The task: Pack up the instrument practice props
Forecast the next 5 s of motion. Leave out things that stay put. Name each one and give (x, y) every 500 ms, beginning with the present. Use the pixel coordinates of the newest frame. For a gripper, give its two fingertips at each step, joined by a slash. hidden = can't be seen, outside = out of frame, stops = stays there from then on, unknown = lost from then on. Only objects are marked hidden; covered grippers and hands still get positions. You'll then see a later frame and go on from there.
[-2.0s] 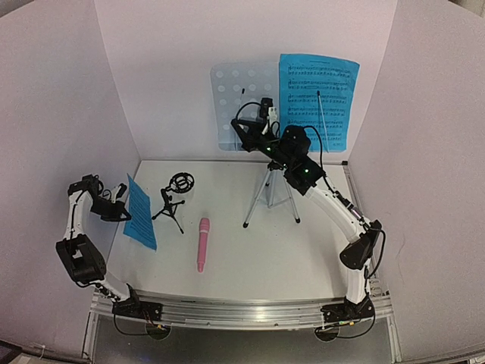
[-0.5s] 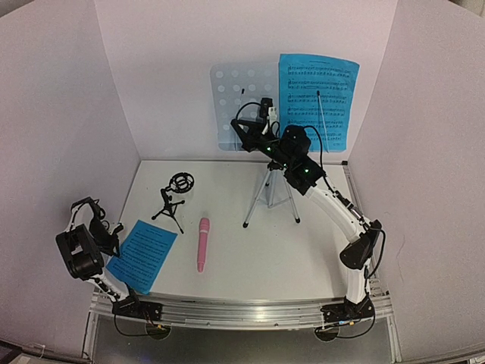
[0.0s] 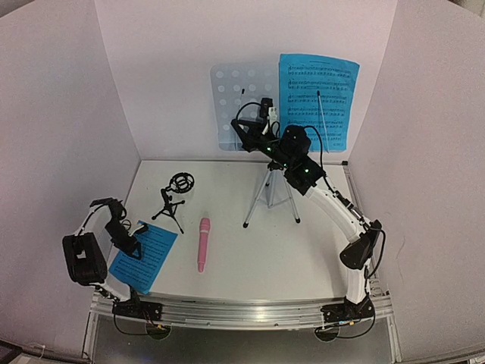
left gripper: (140, 259)/(140, 257) (148, 270)/(148, 268) (151, 270)/(153, 268) (158, 264)/(160, 262) (161, 257)/(162, 254) (162, 243)/(163, 241) (172, 200)/(176, 183) (242, 158)/(235, 143) (281, 142)/(268, 133) (291, 141)/(278, 134) (292, 143)/(281, 138)
right gripper: (231, 123)/(235, 120) (231, 123)/(235, 120) (231, 123)/(235, 120) (231, 123)/(235, 120) (229, 126)/(236, 123) (227, 130)/(238, 127) (237, 137)/(248, 131) (293, 135)/(305, 131) (314, 129)/(321, 127) (315, 126)/(321, 125) (311, 130)/(318, 128)

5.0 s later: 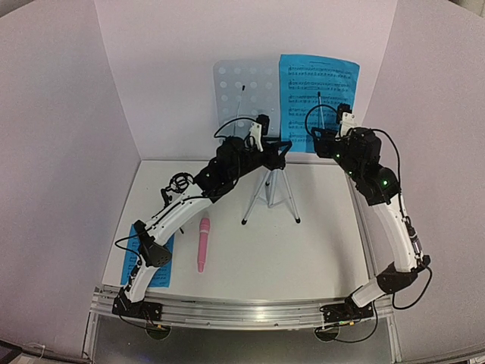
blue sheet music page: (317, 103) (322, 106) (318, 105) (277, 120) (188, 166) (138, 179) (130, 193) (133, 201) (135, 199) (138, 204) (142, 206)
left gripper: (292, 143)/(281, 138) (289, 143)/(286, 140) (275, 137)/(274, 135) (230, 135)/(229, 133) (161, 174)/(160, 173) (120, 187)/(119, 184) (116, 202)/(115, 200) (120, 211)/(119, 209) (117, 210)/(116, 207) (118, 218)/(118, 216) (137, 220)/(137, 217)

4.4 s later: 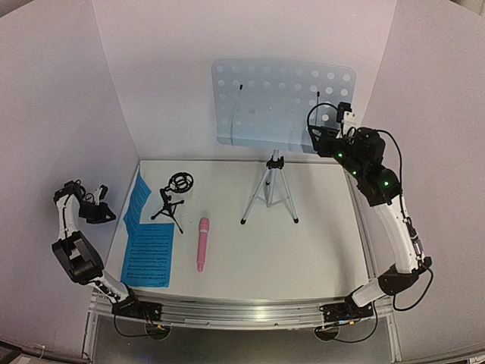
blue sheet music page: (137, 204) (142, 206) (146, 208) (150, 210) (151, 211) (151, 211) (152, 212) (153, 214) (151, 215) (150, 216) (144, 212)
left gripper: (116, 218)/(115, 215) (134, 220)/(134, 217) (152, 222)/(153, 219) (170, 223)/(172, 220) (172, 222)/(174, 219) (171, 221)/(174, 218) (166, 234)/(174, 227) (160, 257)/(172, 249) (155, 261)/(165, 256) (150, 259)/(156, 255) (149, 230)/(151, 227)

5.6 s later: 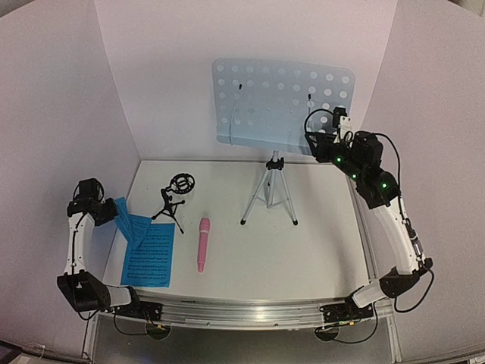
blue sheet music page: (132, 224) (149, 231) (154, 241) (152, 243) (151, 240) (148, 234) (145, 234) (148, 250) (150, 257) stops
left gripper: (118, 215)/(117, 212) (121, 227)/(120, 224) (126, 241)/(125, 239) (122, 240)/(121, 238) (123, 232)/(121, 230) (121, 223)/(120, 221) (118, 223)/(118, 220) (113, 254)/(124, 241) (120, 255)/(132, 243) (133, 238)/(144, 233) (143, 238)/(145, 236)

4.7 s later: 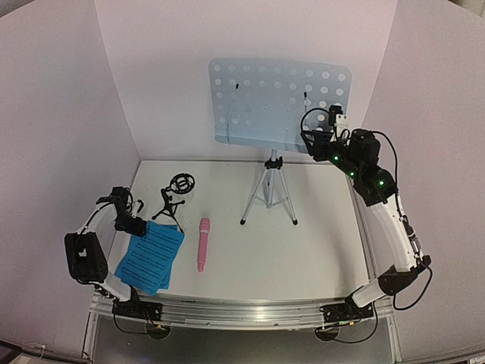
left gripper: (143, 237)/(145, 234) (143, 240)/(145, 237) (144, 238)/(146, 236) (145, 232)/(148, 230) (146, 226)/(150, 224) (147, 223)/(150, 221) (146, 221)/(149, 219) (143, 218)/(146, 216) (132, 216)/(134, 214) stops

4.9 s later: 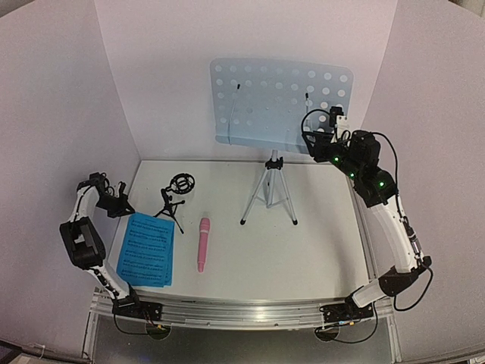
left gripper: (134, 213)/(136, 212) (133, 218)/(135, 217) (134, 222)/(135, 220) (137, 222)/(139, 220) (136, 215)/(140, 211) (144, 187)/(141, 180) (167, 153)/(153, 144) (224, 159)/(212, 146) (261, 167)/(251, 154) (272, 164)/(261, 151) (275, 167)/(265, 153)
right gripper: (302, 134)/(310, 131) (301, 133)/(309, 131) (300, 132)/(308, 130) (299, 132)/(306, 129) (300, 133)/(308, 131) (301, 138)/(313, 135) (301, 144)/(318, 141) (307, 164)/(323, 160) (307, 190)/(322, 185) (298, 210)/(312, 203) (297, 206)/(311, 199)

